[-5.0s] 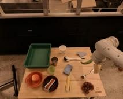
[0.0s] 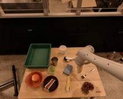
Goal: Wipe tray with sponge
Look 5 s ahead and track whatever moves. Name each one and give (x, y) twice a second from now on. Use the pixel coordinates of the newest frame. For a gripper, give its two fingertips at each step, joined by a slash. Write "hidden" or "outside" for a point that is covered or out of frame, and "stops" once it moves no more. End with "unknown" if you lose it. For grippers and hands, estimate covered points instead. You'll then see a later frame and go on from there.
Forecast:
robot's right gripper: (78, 71)/(73, 60) (76, 72)/(71, 61) (75, 72)/(70, 61) (75, 73)/(69, 62) (75, 73)/(69, 63) (74, 73)/(66, 64) (73, 73)/(64, 65) (72, 73)/(63, 66) (72, 73)/(65, 67) (69, 71)/(67, 69) (69, 70)/(68, 70)

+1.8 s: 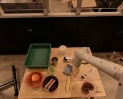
blue sponge: (68, 70) (68, 70) (68, 70) (68, 70) (68, 70) (68, 70) (68, 71) (68, 70) (67, 68) (66, 67) (65, 65)
robot's right gripper: (75, 73)/(69, 63) (74, 73)/(67, 63) (74, 73)/(65, 65) (73, 73)/(63, 66) (72, 74)/(63, 66) (69, 72)/(66, 69) (68, 70)/(68, 70) (69, 70)/(68, 69) (70, 70)/(69, 69) (71, 69)/(70, 68) (71, 66)/(71, 65)

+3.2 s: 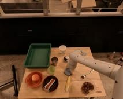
blue sponge: (68, 71) (67, 69) (67, 68) (66, 66) (65, 64) (64, 63) (63, 61) (62, 60) (61, 58) (60, 57) (59, 55)
robot's right gripper: (69, 70)/(68, 70) (69, 70)/(68, 69) (71, 70)/(70, 69) (71, 67)/(70, 66) (71, 64)/(70, 64) (70, 62)/(69, 62) (69, 60)/(68, 60) (67, 58)/(65, 58) (64, 56)/(63, 56) (61, 55)/(60, 54) (59, 54)/(58, 53)

